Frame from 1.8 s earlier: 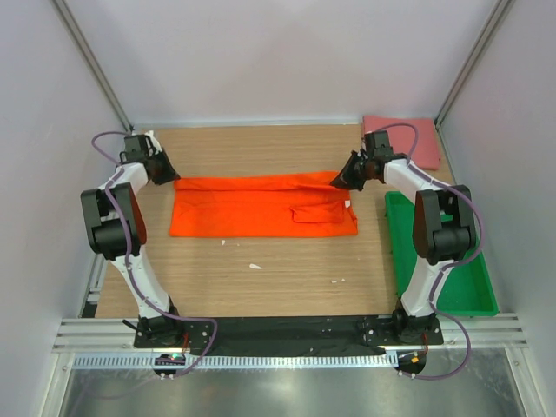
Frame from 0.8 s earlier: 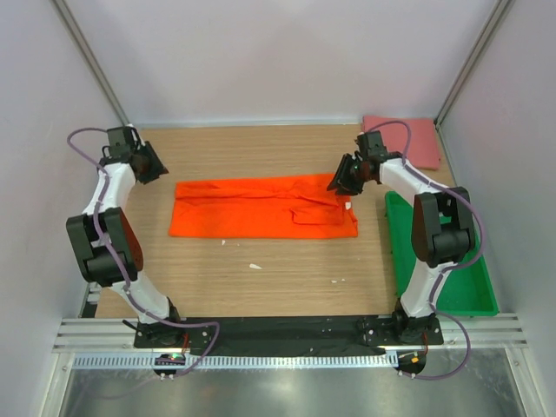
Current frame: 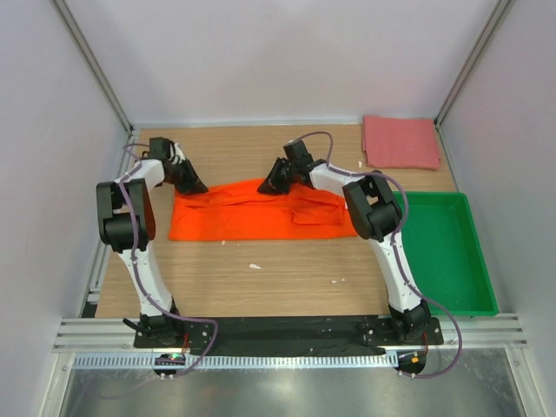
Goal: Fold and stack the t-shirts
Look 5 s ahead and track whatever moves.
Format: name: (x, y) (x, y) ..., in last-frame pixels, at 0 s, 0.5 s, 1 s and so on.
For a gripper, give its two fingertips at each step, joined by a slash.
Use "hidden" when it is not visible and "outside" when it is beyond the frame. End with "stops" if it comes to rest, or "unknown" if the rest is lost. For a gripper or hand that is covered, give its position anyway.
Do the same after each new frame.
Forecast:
robot's left gripper: (205, 191)/(207, 190) (197, 186)/(201, 184) (197, 205)/(199, 204) (187, 200)/(189, 198) (258, 190)/(260, 189) (288, 194)/(289, 194) (295, 197)/(295, 197) (292, 205)/(295, 204) (266, 185)/(270, 183) (204, 209)/(209, 206) (189, 215)/(191, 213)
robot's right gripper: (259, 190)/(260, 191) (261, 195)/(262, 196) (263, 204)/(264, 205) (269, 187)/(274, 189) (304, 180)/(313, 183) (320, 193)/(327, 196) (333, 191)/(339, 194) (333, 199)/(339, 203) (338, 197)/(348, 205) (315, 192)/(333, 207) (311, 196)/(329, 212)

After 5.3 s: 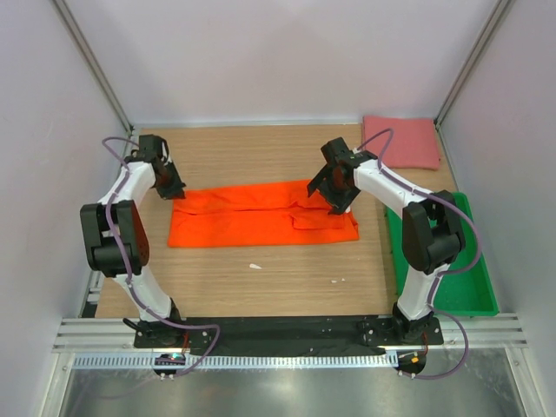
robot's left gripper: (183, 197)/(184, 197) (179, 220)/(179, 220) (172, 194)/(177, 191) (179, 203)/(184, 199) (170, 198)/(179, 193) (164, 206)/(170, 202) (165, 199)/(171, 195) (166, 201)/(171, 198) (166, 200)/(171, 197) (170, 199)/(170, 199) (168, 192)/(168, 192)
robot's right gripper: (311, 197)/(329, 213) (309, 200)/(328, 215) (310, 200)/(329, 216) (303, 205)/(321, 221) stops

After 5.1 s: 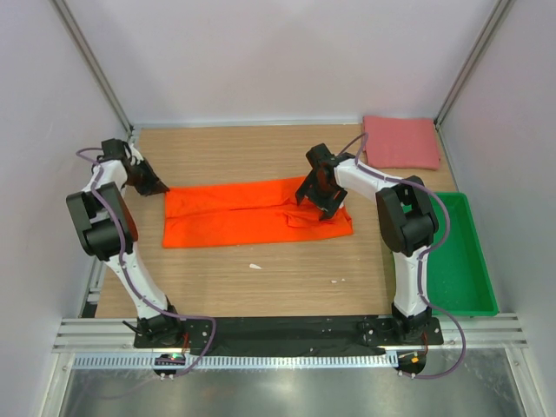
orange t-shirt: (257, 213) (256, 209) (256, 209) (256, 209) (256, 209) (257, 207) (261, 200) (262, 195) (264, 193) (283, 213) (295, 221)
robot's left gripper: (168, 189)/(168, 189) (170, 185)/(172, 183) (170, 191)/(173, 188) (168, 182)/(168, 182) (163, 186)/(168, 182) (165, 181)/(188, 167) (190, 192)/(214, 180) (207, 196)/(232, 195) (209, 208)/(235, 212) (256, 249)/(281, 248) (262, 195)/(292, 194)
robot's right gripper: (300, 206)/(320, 219) (299, 206)/(319, 219) (299, 206)/(319, 219) (299, 206)/(319, 219) (298, 206)/(318, 219) (299, 205)/(319, 219) (303, 187)/(324, 197) (303, 158)/(327, 163) (330, 162)/(358, 169) (330, 184)/(357, 190) (309, 164)/(334, 168)

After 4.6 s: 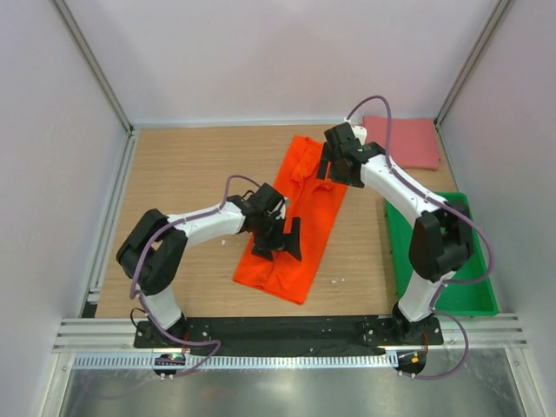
orange t-shirt: (294, 221) (295, 221) (291, 213) (288, 208) (288, 208) (288, 208) (288, 208) (288, 208) (288, 210) (288, 213) (288, 190)
robot's left gripper: (274, 258)/(300, 257) (249, 190)/(279, 187) (219, 197)/(250, 197) (228, 226)/(253, 226) (238, 266)/(254, 263) (242, 282)/(253, 277) (246, 284)/(257, 278) (250, 284)/(259, 278) (253, 284)/(253, 284) (253, 292)/(253, 292) (268, 214)/(268, 214)
robot's right gripper: (325, 178)/(351, 183) (306, 162)/(330, 166) (292, 162)/(317, 164) (274, 157)/(300, 156) (303, 187)/(324, 194) (319, 269)/(327, 274) (321, 278)/(328, 284) (318, 277)/(325, 282) (321, 282)/(321, 282) (325, 291)/(325, 291) (319, 218)/(319, 219)

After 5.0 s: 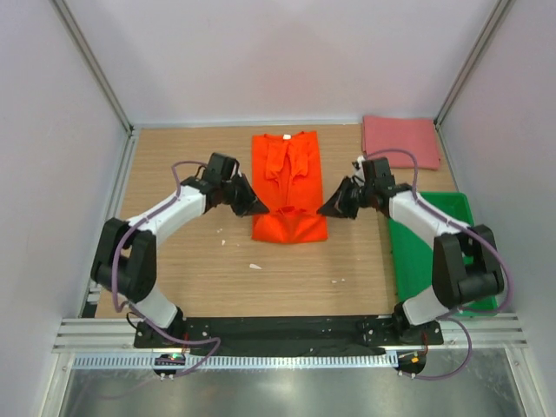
orange t-shirt: (288, 188) (288, 182) (288, 179) (288, 176) (288, 171) (288, 166) stops
robot's left gripper: (267, 210)/(267, 210) (260, 188)/(260, 188) (263, 180)/(263, 179) (265, 178)/(265, 178) (264, 168)/(264, 168) (261, 164)/(261, 164) (248, 166)/(260, 156) (247, 202)/(263, 193) (257, 205)/(272, 200) (259, 201)/(273, 197) (262, 204)/(275, 199)
robot's right gripper: (319, 212)/(319, 213) (315, 186)/(315, 186) (314, 181)/(314, 181) (315, 182)/(315, 182) (314, 166)/(314, 166) (312, 158)/(313, 159) (312, 152)/(319, 160) (327, 184)/(340, 194) (324, 194)/(334, 200) stops

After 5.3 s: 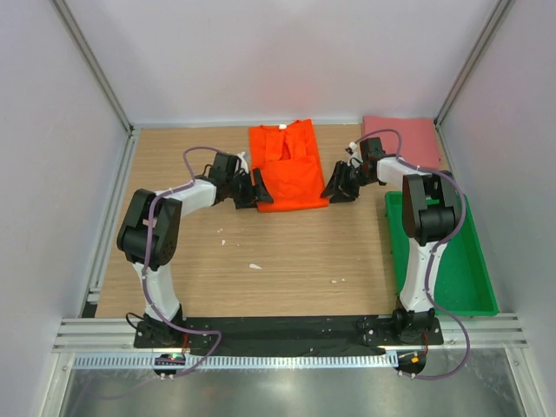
orange t-shirt: (288, 167) (288, 167) (288, 186) (288, 222) (288, 240) stops
robot's left gripper: (258, 205)/(272, 201) (260, 208)/(274, 204) (265, 214)/(266, 214) (250, 271)/(256, 269) (241, 232)/(255, 227) (244, 234)/(258, 230) (249, 230)/(258, 228) (257, 222)/(257, 222) (262, 221)/(262, 221) (260, 223)/(260, 223) (247, 218)/(260, 216)
robot's right gripper: (321, 197)/(329, 201) (321, 197)/(328, 201) (321, 212)/(321, 212) (318, 273)/(325, 275) (315, 238)/(327, 241) (314, 238)/(323, 239) (312, 240)/(321, 241) (317, 242)/(317, 242) (323, 253)/(323, 253) (322, 245)/(322, 245) (324, 246)/(337, 248)

